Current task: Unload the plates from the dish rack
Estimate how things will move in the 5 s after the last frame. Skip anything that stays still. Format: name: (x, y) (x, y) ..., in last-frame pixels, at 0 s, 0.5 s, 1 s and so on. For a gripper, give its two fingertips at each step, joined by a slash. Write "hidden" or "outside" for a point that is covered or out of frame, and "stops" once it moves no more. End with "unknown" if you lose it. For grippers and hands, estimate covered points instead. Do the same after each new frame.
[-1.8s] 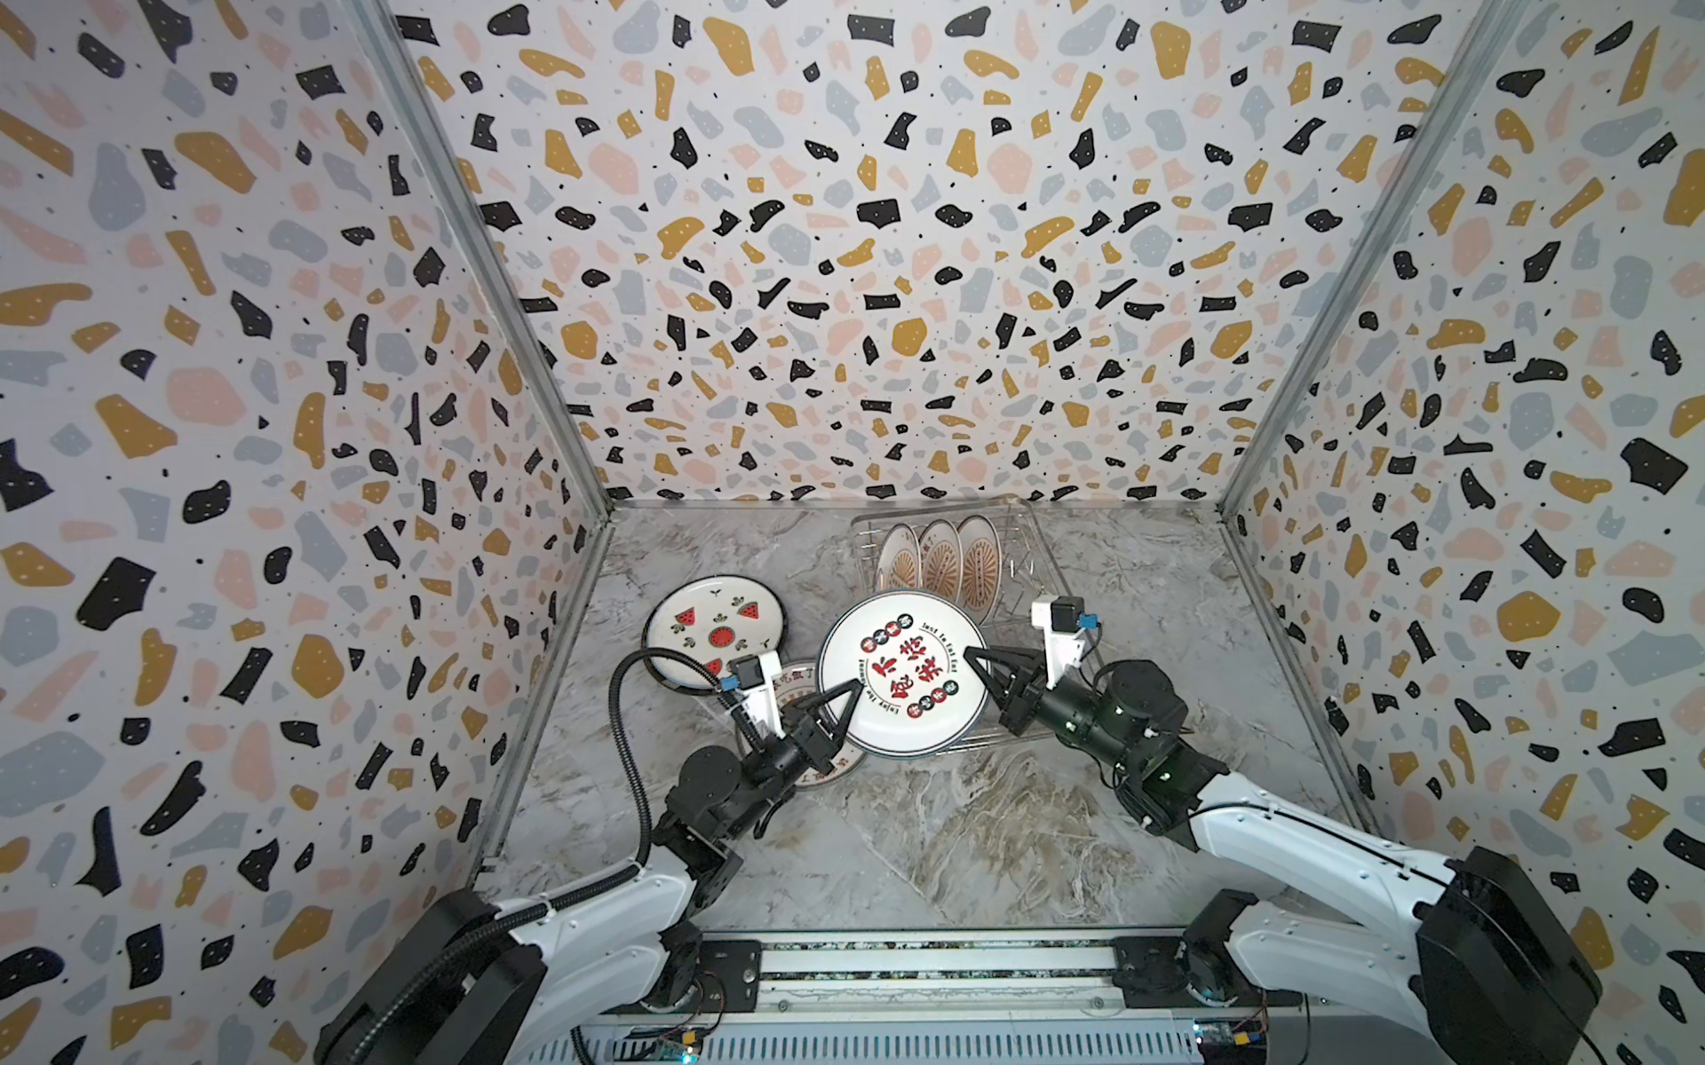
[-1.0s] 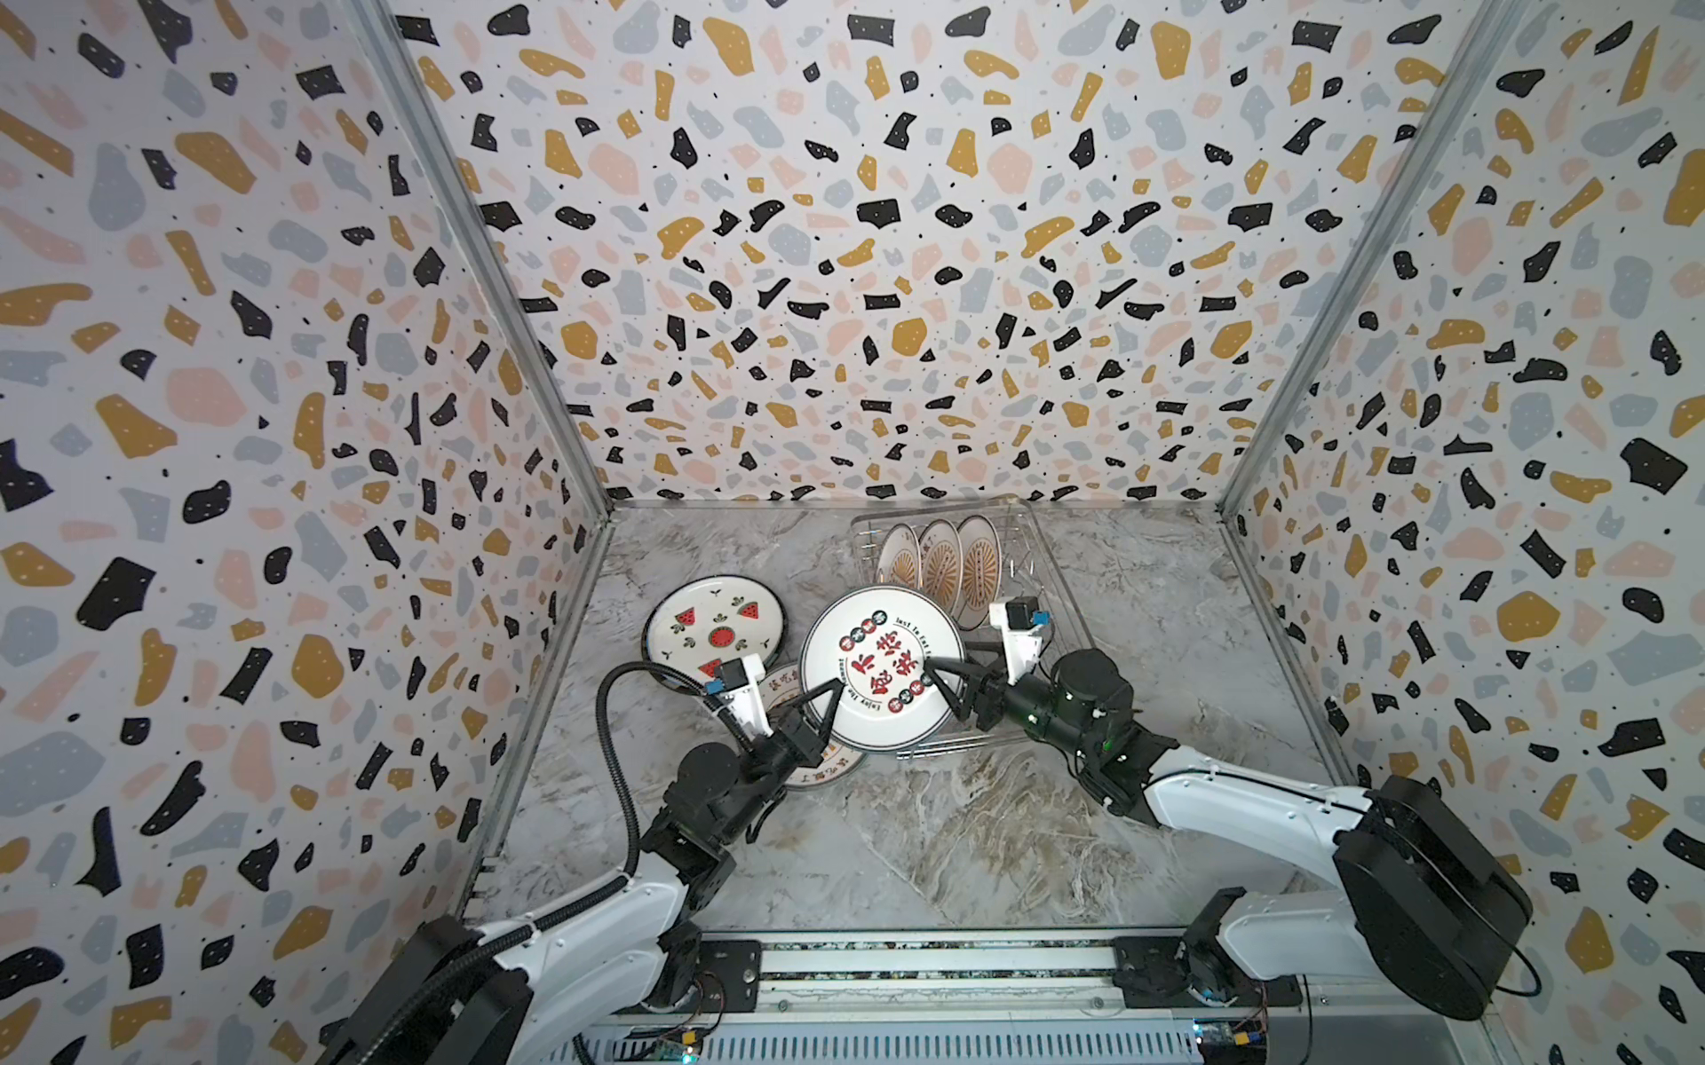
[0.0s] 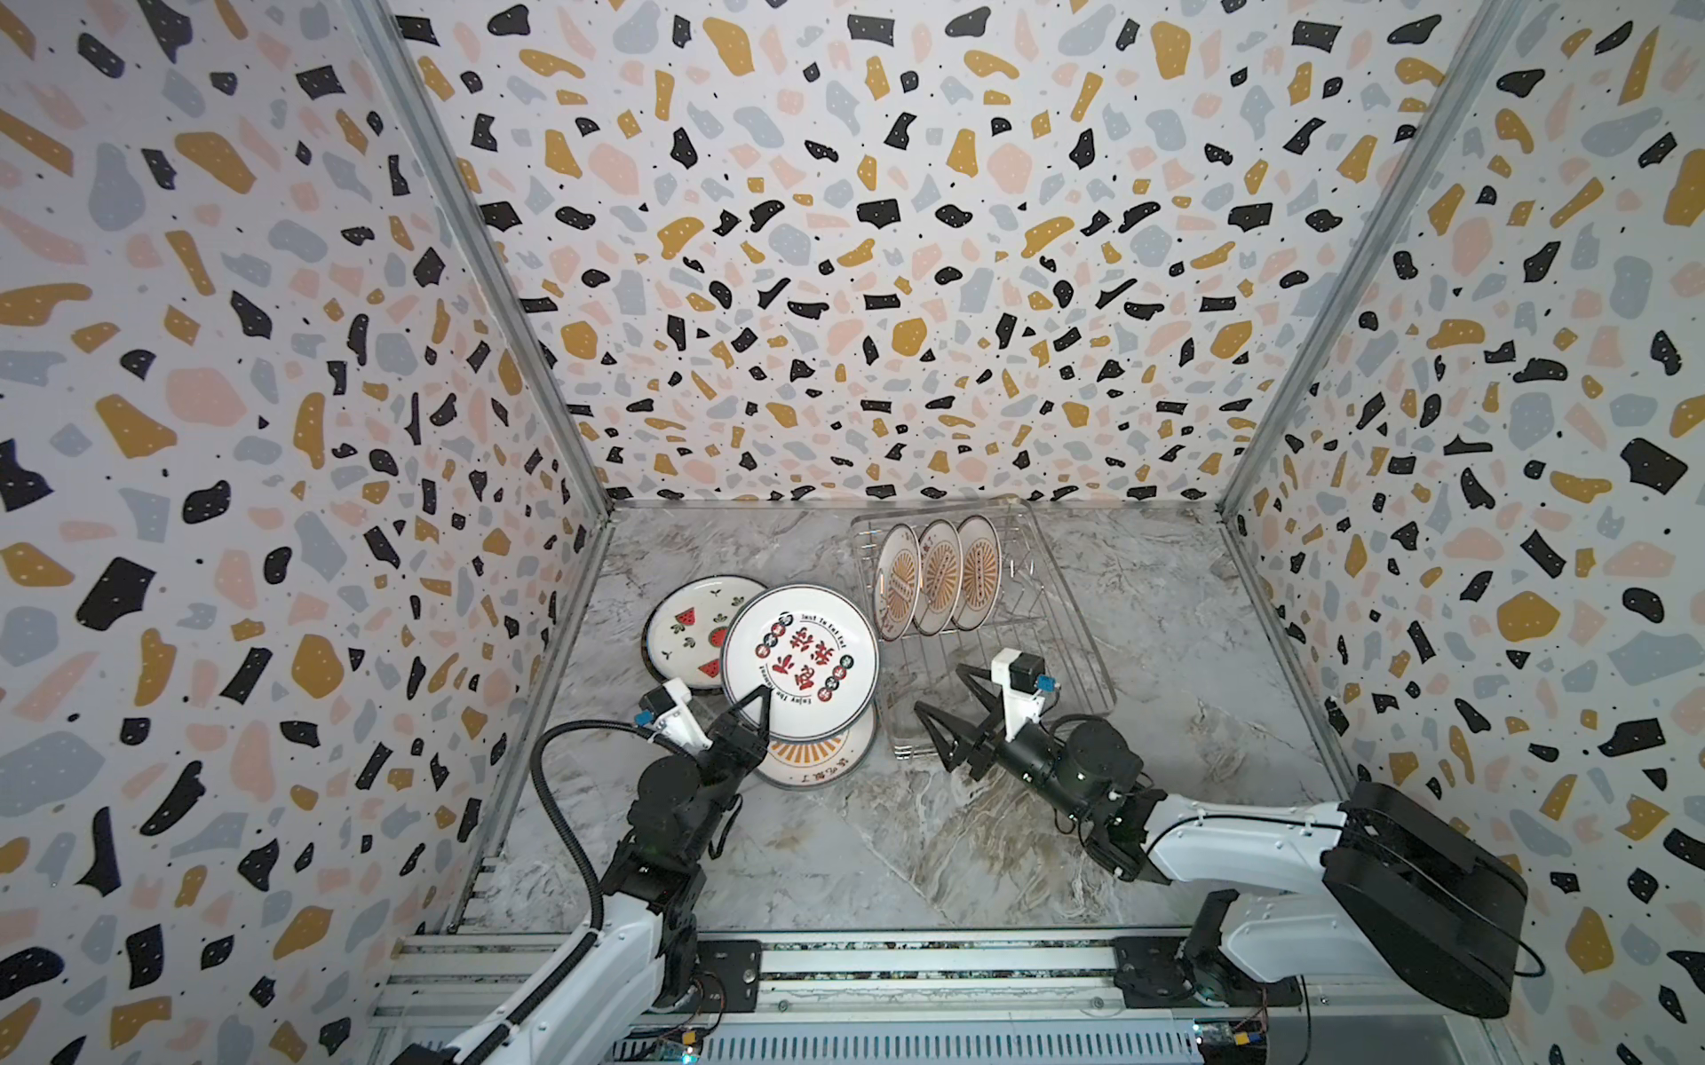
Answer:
white plate with red characters: (799, 663) (800, 681) (801, 698) (802, 716) stops
robot's left gripper: (763, 691)/(765, 689) (756, 712)/(758, 709) (759, 735)/(760, 732) (770, 746)/(771, 742) (767, 750)/(773, 738) (747, 749)/(761, 719) (733, 750)/(757, 705) (725, 751)/(753, 706) (732, 686)/(772, 657) (816, 648)/(863, 648) (831, 645)/(876, 647)
robot's right gripper: (917, 705)/(957, 670) (878, 676)/(927, 638) (852, 697)/(901, 656) (857, 696)/(908, 657) (859, 694)/(911, 656) (865, 695)/(917, 657) (866, 693)/(918, 656) (870, 693)/(923, 657) (919, 616)/(984, 588) (926, 558)/(987, 546) (904, 554)/(938, 549)

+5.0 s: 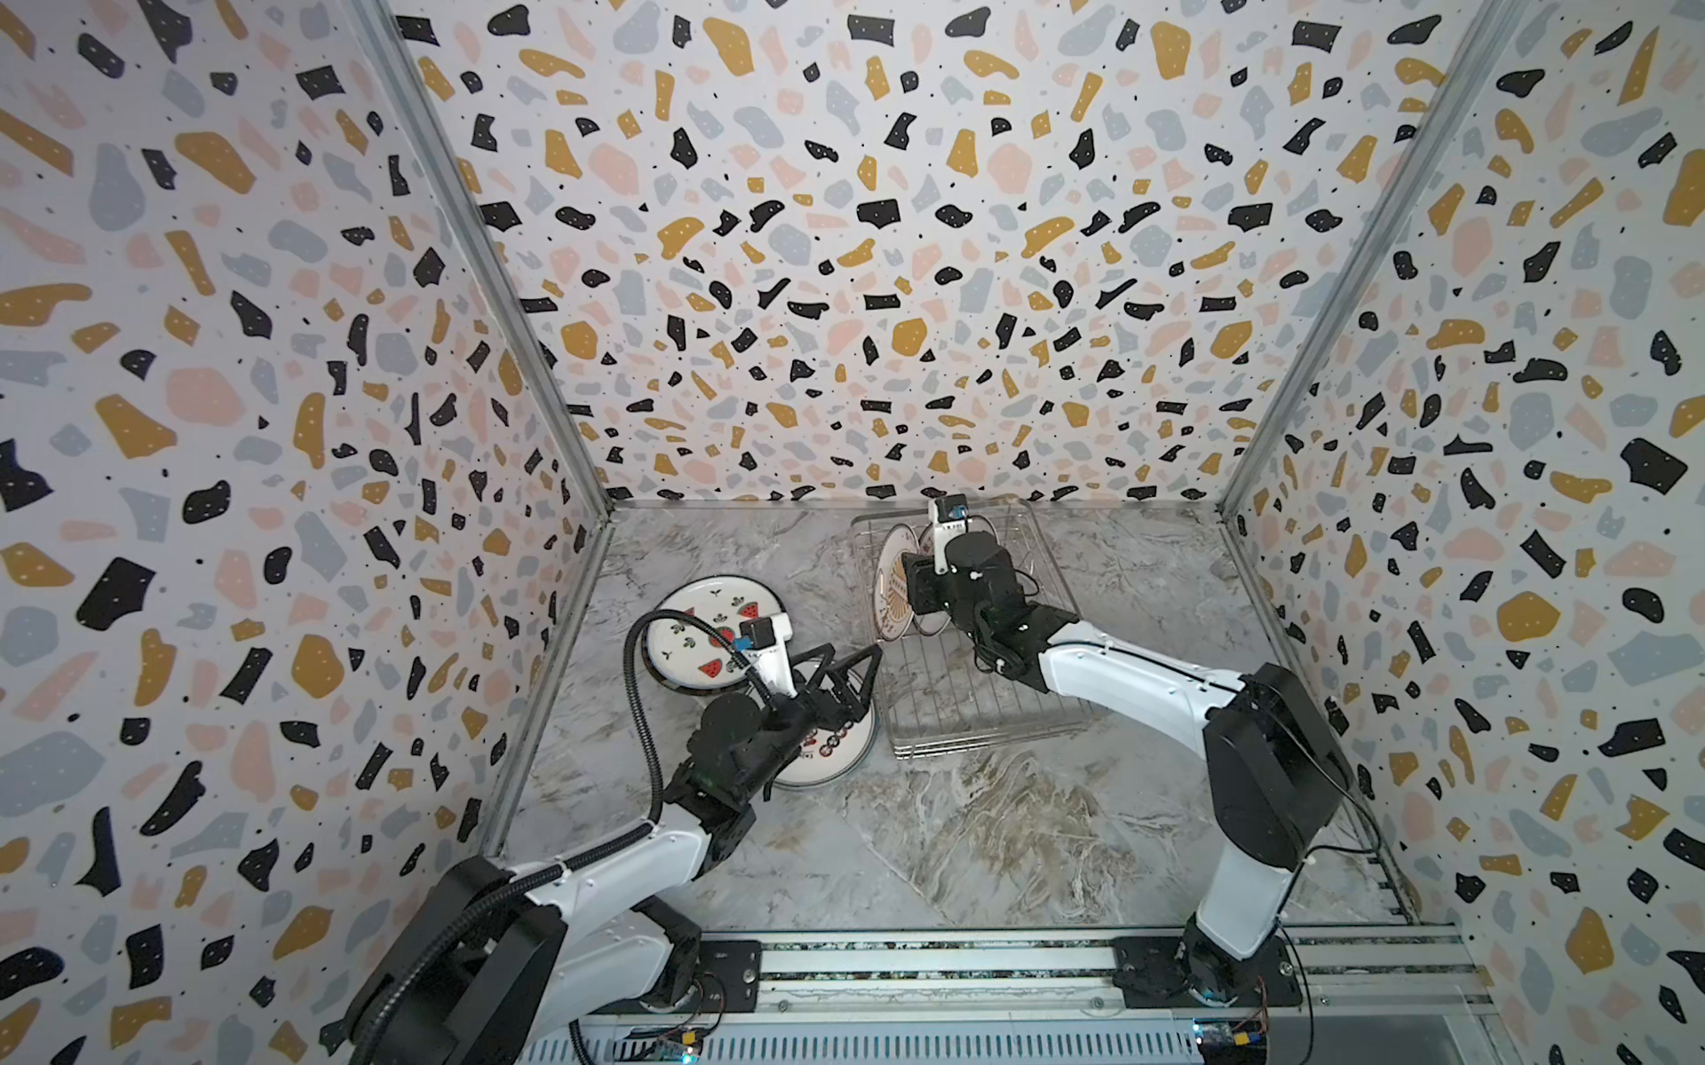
orange sunburst plate: (898, 580) (898, 580) (898, 580) (898, 580) (895, 578) (900, 567) (943, 597) (963, 620) (947, 643) (942, 646) (931, 643)
robot's left gripper: (833, 646)/(878, 649) (823, 650)/(873, 655) (820, 659)/(870, 663) (818, 662)/(864, 664) (810, 665)/(854, 660) (811, 662)/(853, 655) (827, 664)/(868, 662) (844, 665)/(884, 670) (880, 674)/(900, 679) stops
robot's right gripper: (905, 556)/(940, 550) (905, 560)/(923, 557) (910, 561)/(920, 560) (914, 554)/(920, 554) (915, 556)/(920, 555) (927, 550)/(933, 549) (982, 568)/(987, 567) (1005, 605)/(1009, 604) (994, 617)/(996, 615) (986, 620)/(988, 619) (974, 629)/(982, 622)

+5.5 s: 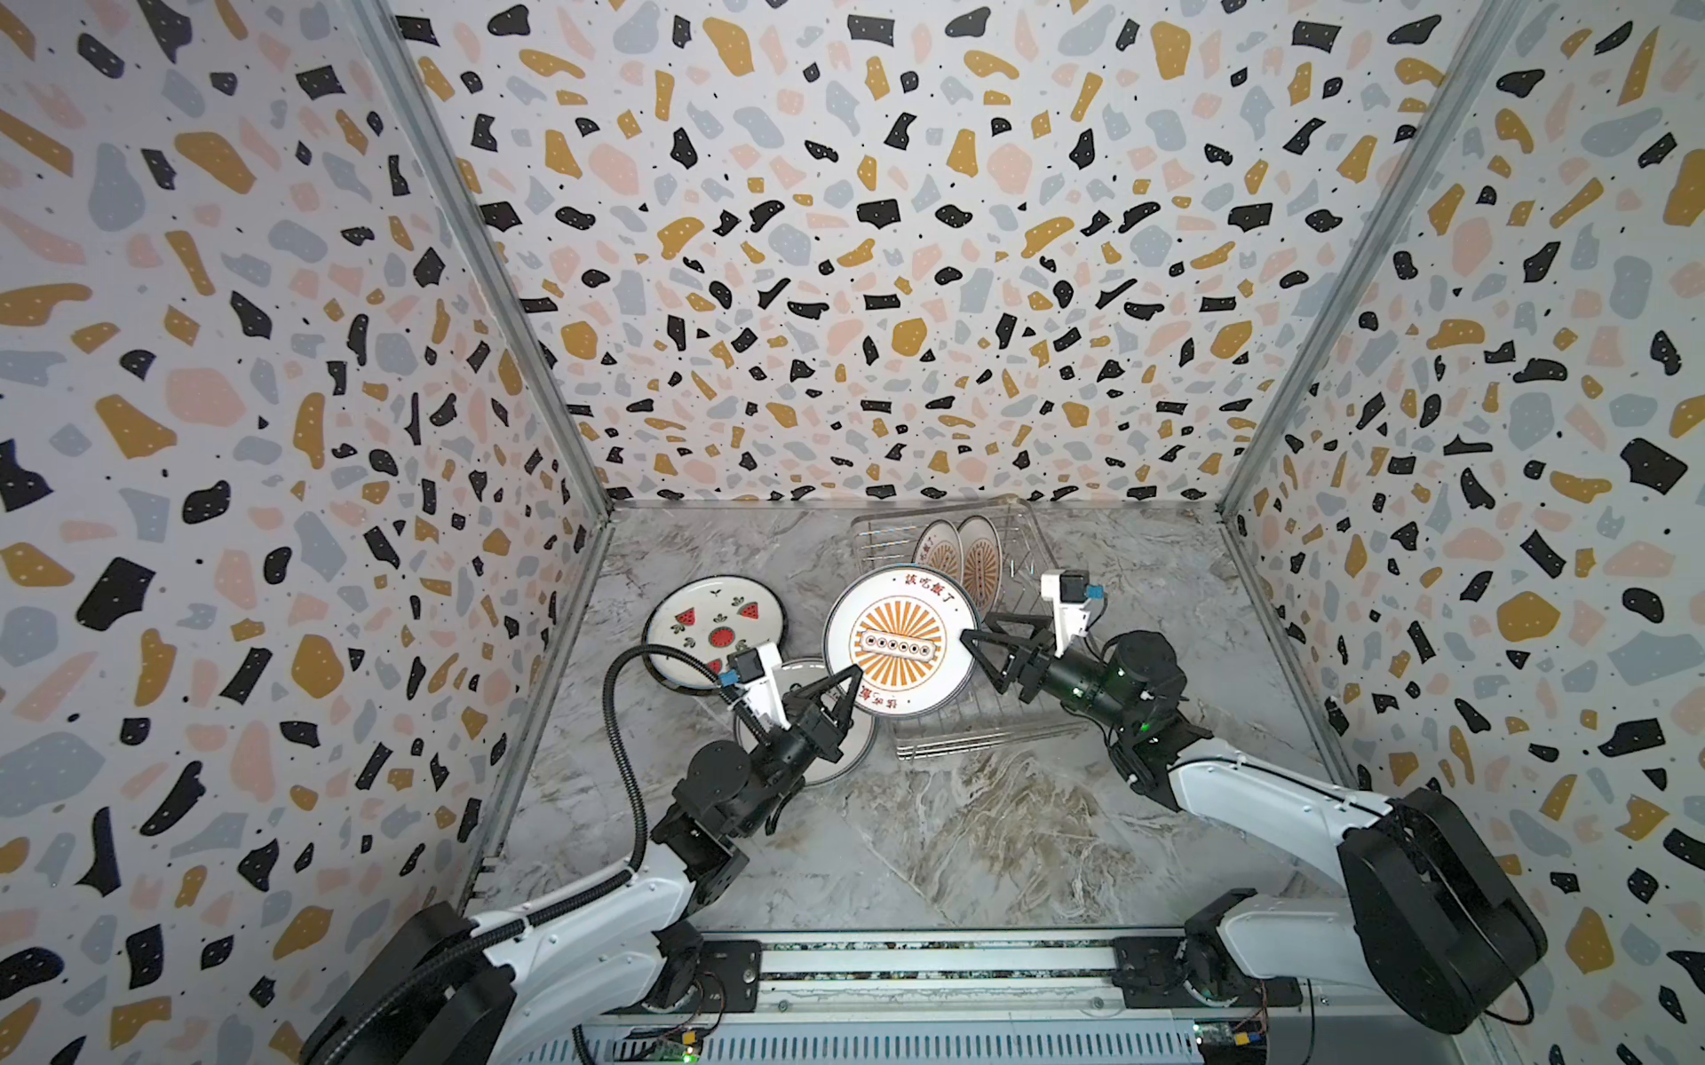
orange sunburst plate: (900, 639) (852, 642) (803, 641) (787, 644) (791, 668) (793, 694) (799, 715) stops
robot's left gripper: (855, 668)/(857, 668) (814, 672)/(816, 672) (767, 679)/(768, 678) (757, 682)/(759, 680) (764, 705)/(766, 703) (767, 732)/(768, 729) (767, 751)/(769, 749) (764, 756)/(769, 747) (750, 753)/(760, 734) stops
robot's right gripper: (962, 635)/(985, 619) (901, 665)/(941, 627) (861, 675)/(907, 629) (794, 689)/(838, 637) (779, 683)/(824, 637) (778, 690)/(823, 647) (779, 691)/(824, 648) (779, 691)/(824, 648) (782, 690)/(827, 649) (798, 691)/(844, 651) (799, 679)/(846, 639)

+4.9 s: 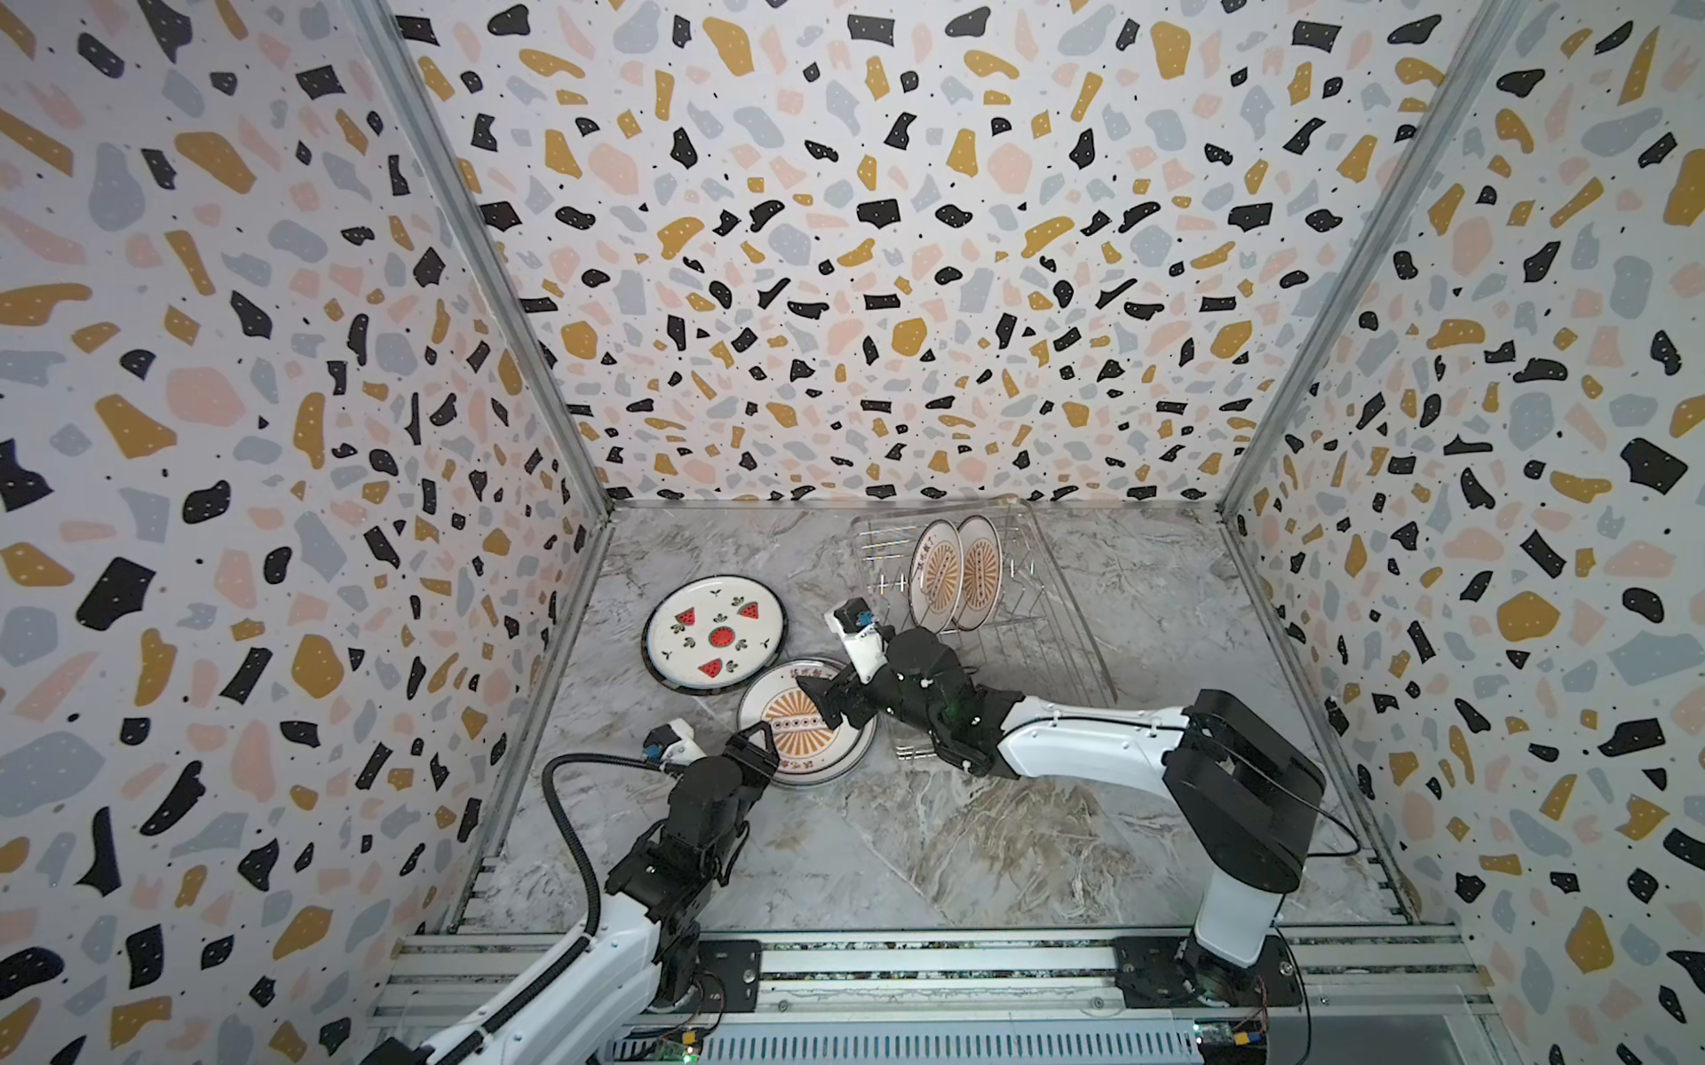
orange sunburst plate: (938, 575) (938, 575) (938, 575) (938, 575) (938, 575) (938, 575) (938, 575) (939, 573) (943, 564) (956, 562) (983, 580)
robot's left gripper: (745, 754)/(765, 726) (739, 753)/(761, 727) (744, 710)/(787, 683) (811, 652)/(855, 649) (829, 648)/(874, 645) (830, 648)/(874, 644) (828, 648)/(873, 643) (828, 648)/(873, 643) (824, 647)/(869, 642) (821, 651)/(866, 645) (809, 656)/(857, 652)
robot's right gripper: (798, 680)/(845, 640) (820, 674)/(869, 636) (877, 608)/(936, 581) (929, 562)/(967, 556) (934, 553)/(959, 551) (939, 555)/(959, 553) (952, 555)/(965, 555) (952, 550)/(959, 550) (953, 546)/(959, 545) (979, 537)/(985, 537) (1011, 558)/(1017, 557)

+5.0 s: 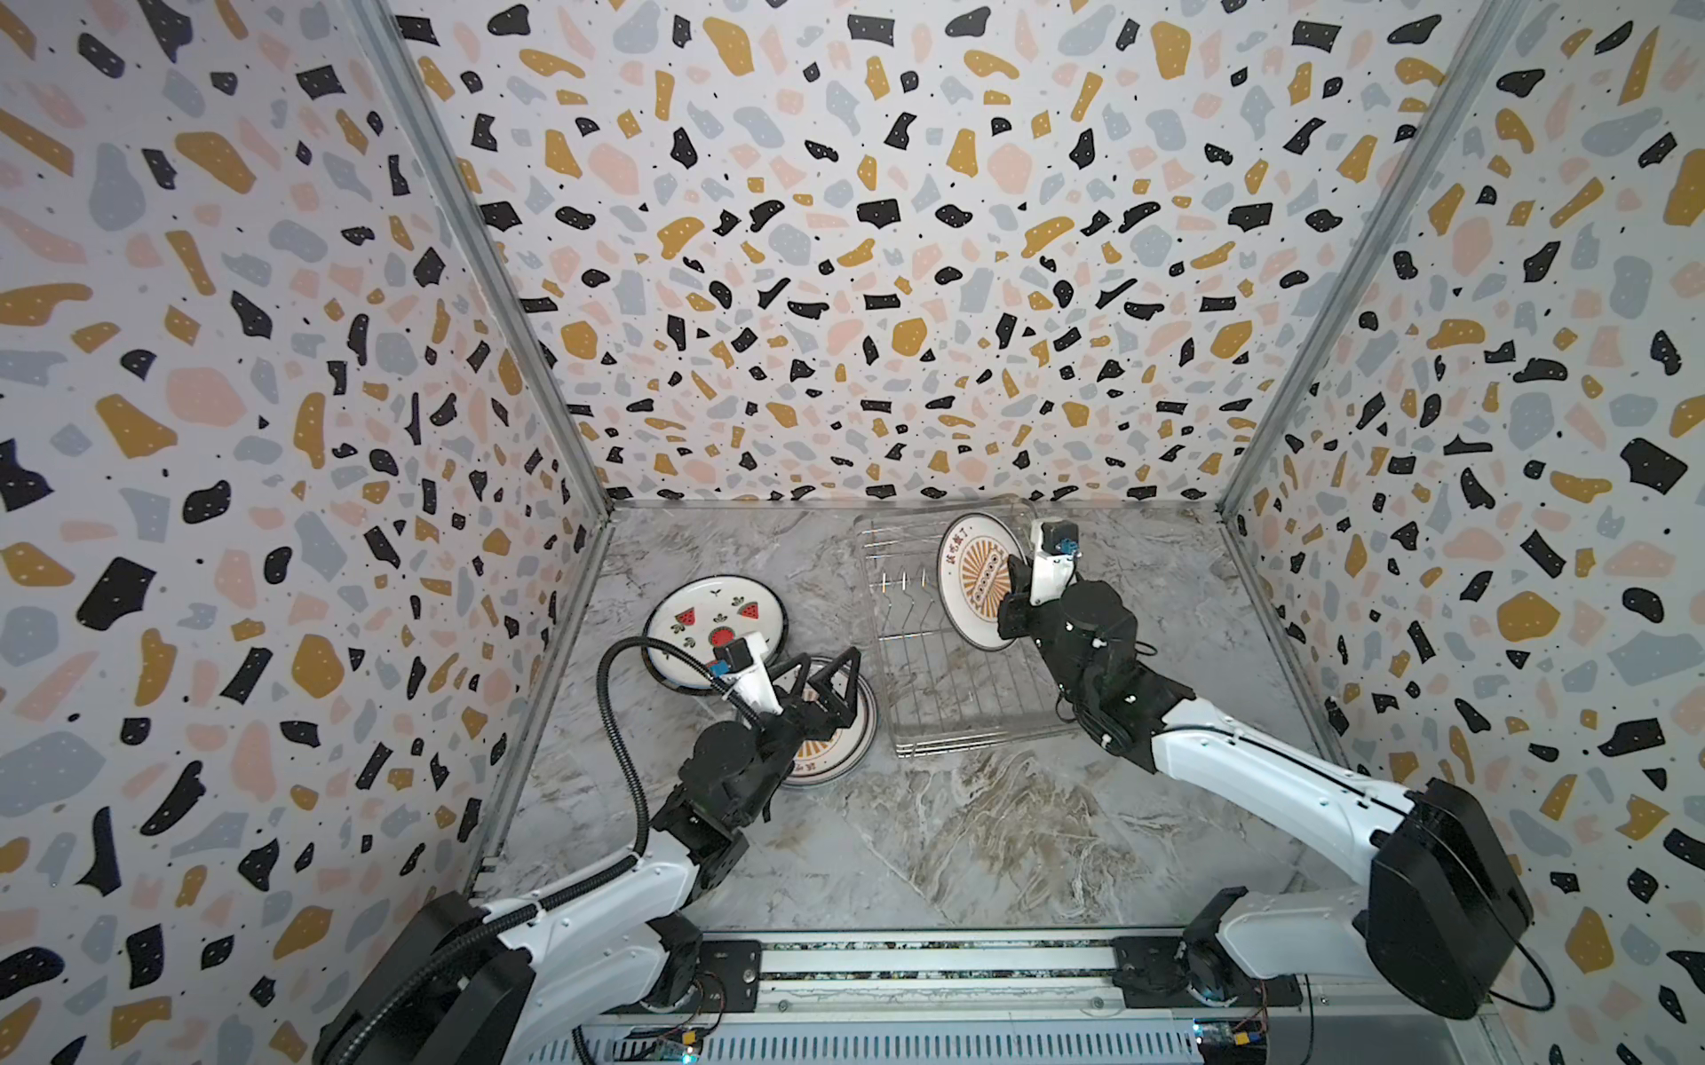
orange sunburst plate: (983, 580) (978, 607) (953, 636) (938, 650) (931, 654) (911, 655) (872, 654) (830, 653) (802, 660) (795, 685) (798, 703)
robot's left gripper: (809, 656)/(857, 652) (833, 664)/(876, 667) (862, 663)/(887, 671) (889, 663)/(897, 665) (888, 666)/(890, 666) (869, 670)/(871, 670) (851, 667)/(853, 667) (799, 667)/(801, 666) (768, 688)/(770, 686) (760, 710)/(762, 707) (769, 733)/(771, 730)
robot's right gripper: (1011, 558)/(1017, 557) (1012, 581)/(1016, 580) (987, 607)/(990, 605) (970, 618)/(973, 616) (965, 619)/(968, 616) (956, 624)/(978, 611) (957, 636)/(998, 616) (904, 676)/(950, 636) (872, 690)/(916, 645) (850, 695)/(890, 648) (829, 698)/(869, 651)

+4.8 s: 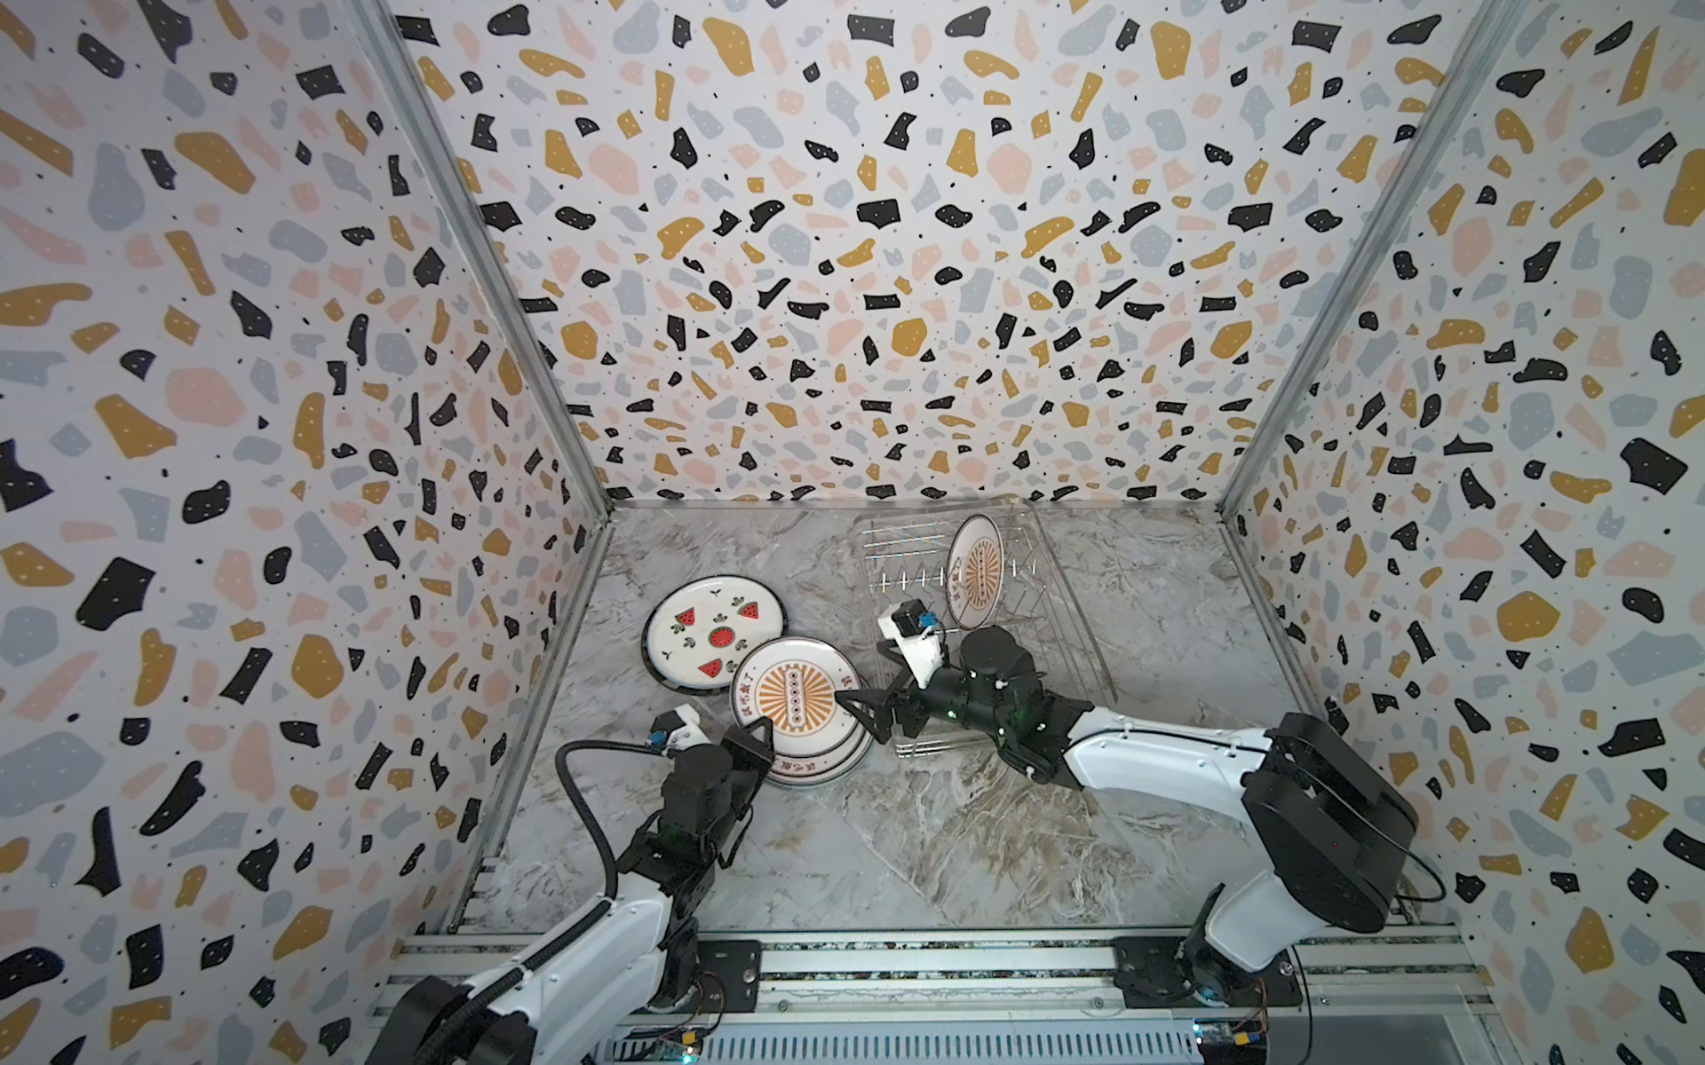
robot's left gripper: (765, 724)/(767, 721) (770, 739)/(771, 736) (763, 744)/(774, 724) (750, 745)/(767, 712) (753, 744)/(771, 711) (744, 747)/(766, 709) (734, 749)/(764, 702) (735, 713)/(770, 677) (786, 683)/(830, 670) (834, 654)/(882, 656) (870, 648)/(920, 656)
robot's right gripper: (836, 697)/(876, 650) (829, 702)/(870, 655) (830, 700)/(872, 654) (841, 695)/(886, 651) (849, 690)/(895, 647) (857, 687)/(905, 644) (861, 684)/(909, 642) (910, 661)/(965, 627) (991, 611)/(1051, 603) (1004, 579)/(1064, 579) (980, 562)/(1037, 560)

